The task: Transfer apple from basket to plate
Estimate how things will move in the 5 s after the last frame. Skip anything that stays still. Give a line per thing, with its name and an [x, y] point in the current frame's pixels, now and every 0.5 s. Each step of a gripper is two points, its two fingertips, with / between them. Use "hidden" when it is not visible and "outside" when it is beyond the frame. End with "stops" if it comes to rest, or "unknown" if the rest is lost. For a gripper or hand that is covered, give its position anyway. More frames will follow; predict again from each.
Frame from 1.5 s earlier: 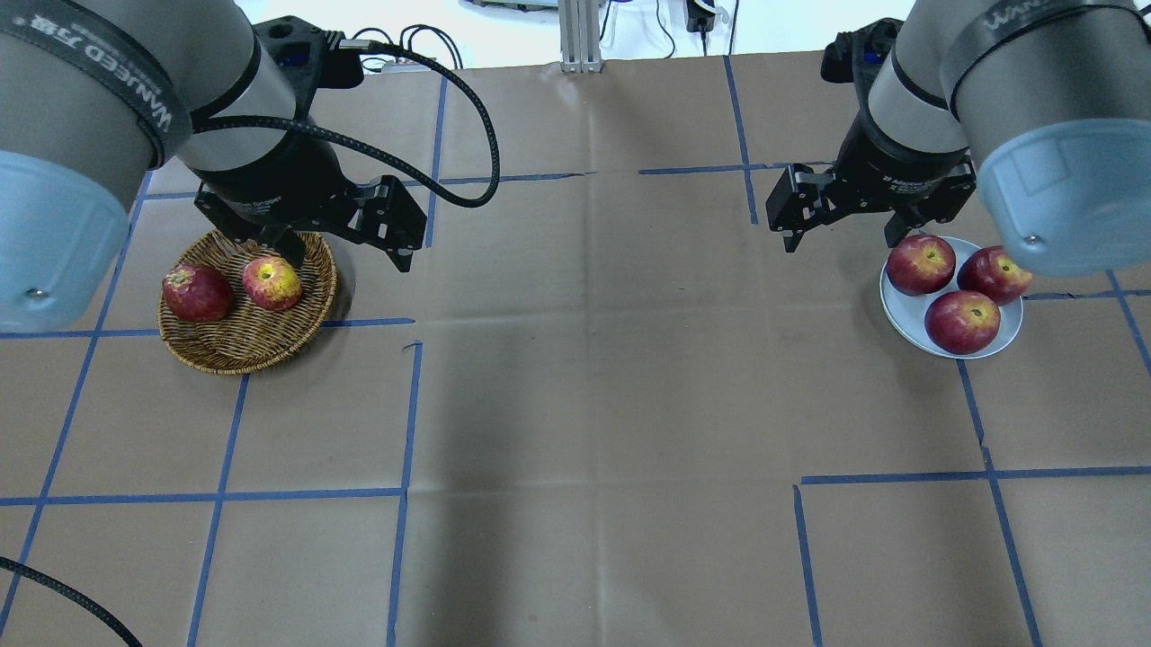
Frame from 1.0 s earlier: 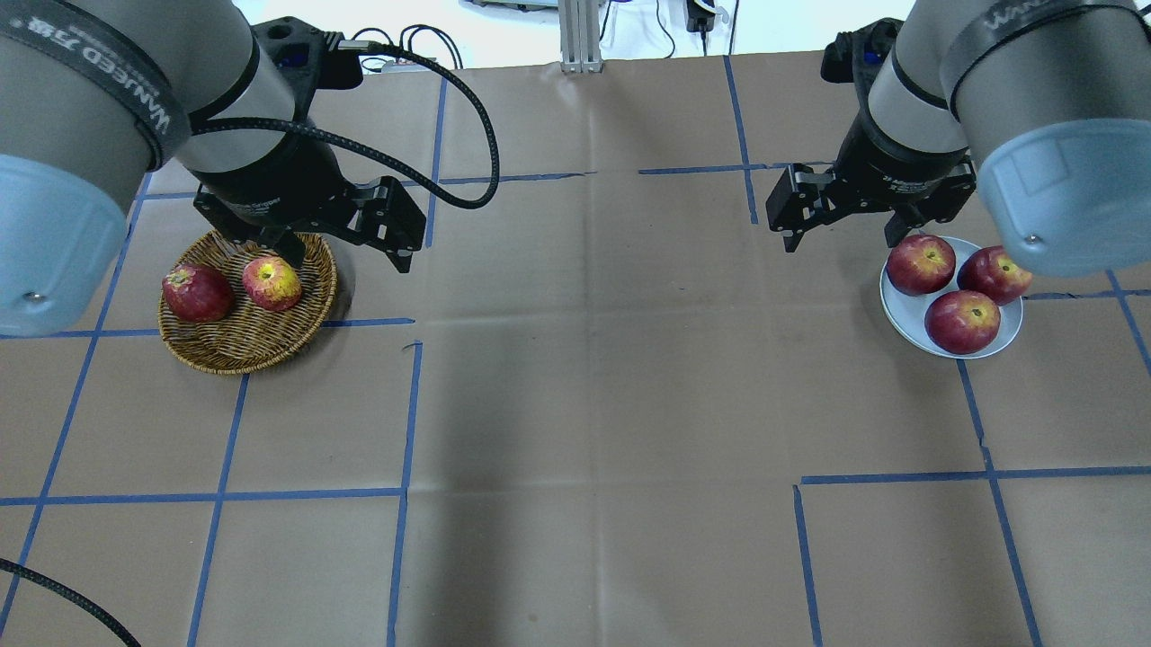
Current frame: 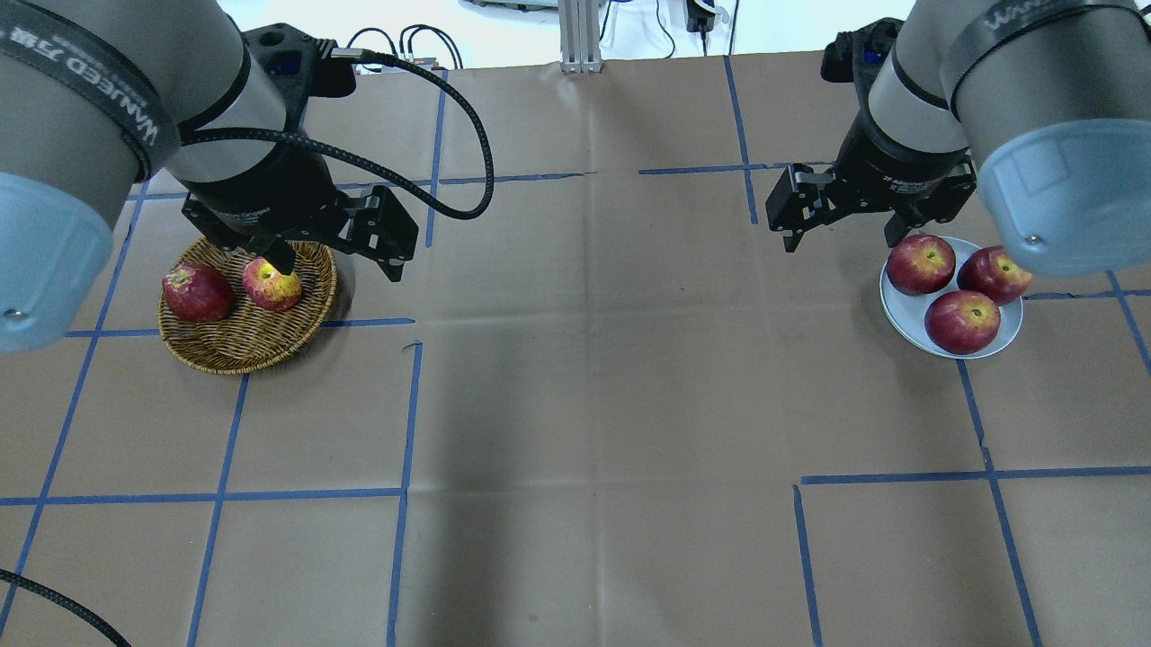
red-yellow apple: [272, 282] [272, 282] [272, 282] [272, 282] [272, 282] [272, 282] [272, 282] [271, 281] [270, 279] [326, 263] [428, 265]
robot's left gripper: [296, 266]/[394, 271] [288, 280]/[381, 286] [243, 283]/[316, 298] [250, 267]/[306, 296] [233, 268]/[282, 301] [239, 269]/[284, 302] [243, 269]/[287, 301] [253, 273]/[295, 304] [263, 274]/[293, 296] [289, 248]/[322, 265] [431, 272]/[469, 283]

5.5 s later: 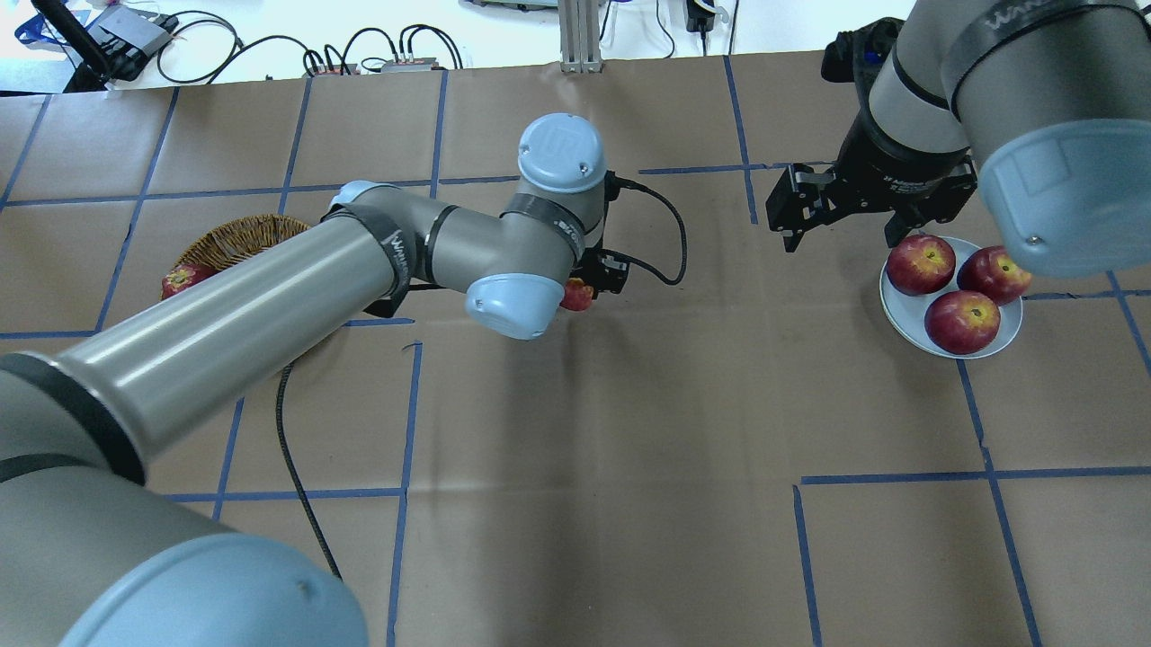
red-yellow apple: [572, 286] [599, 292] stops
robot's left gripper: [553, 285]/[591, 292] [579, 293]/[617, 300] [578, 296]/[615, 303] [571, 297]/[616, 305] [555, 280]/[618, 291] [465, 239]/[544, 248] [333, 240]/[426, 252] [291, 247]/[387, 259] [275, 244]/[372, 253] stops
robot's right gripper: [793, 242]/[886, 238] [793, 242]/[886, 238] [793, 242]/[887, 238] [793, 241]/[887, 238] [793, 241]/[886, 238] [793, 242]/[886, 238] [789, 239]/[881, 235] [704, 223]/[789, 222] [596, 234]/[669, 238] [560, 264]/[625, 268] [564, 293]/[627, 295]

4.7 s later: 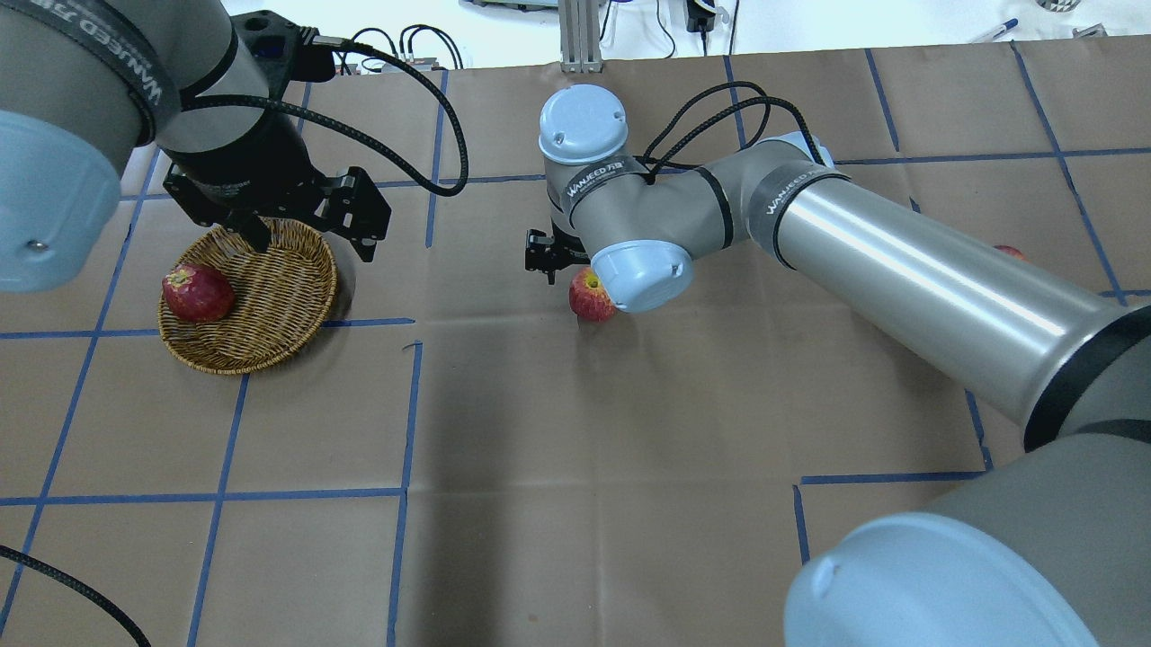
red-yellow apple: [595, 293] [595, 293] [597, 285] [627, 249] [771, 223] [888, 224] [954, 239] [992, 251] [985, 256] [982, 261] [980, 264]
robot's right gripper: [559, 275]/[623, 279] [568, 299]/[628, 301] [578, 294]/[621, 296] [593, 253]/[637, 255] [739, 225]/[787, 224] [918, 221]/[965, 216] [991, 246]/[1035, 240] [972, 258]/[1012, 252] [967, 261]/[1010, 254] [965, 245]/[1034, 234] [957, 209]/[1034, 197]

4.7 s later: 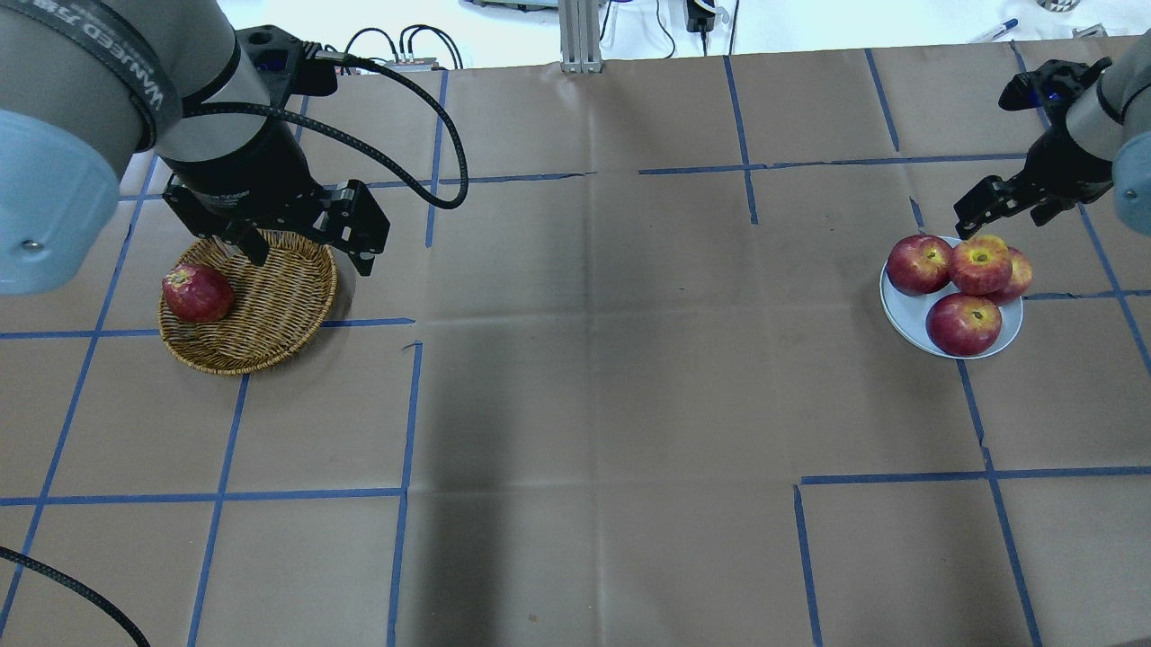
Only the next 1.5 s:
robot's right gripper: [966, 227]/[1037, 215] [936, 211]/[1021, 203] [831, 228]/[925, 228] [810, 234]/[905, 234]

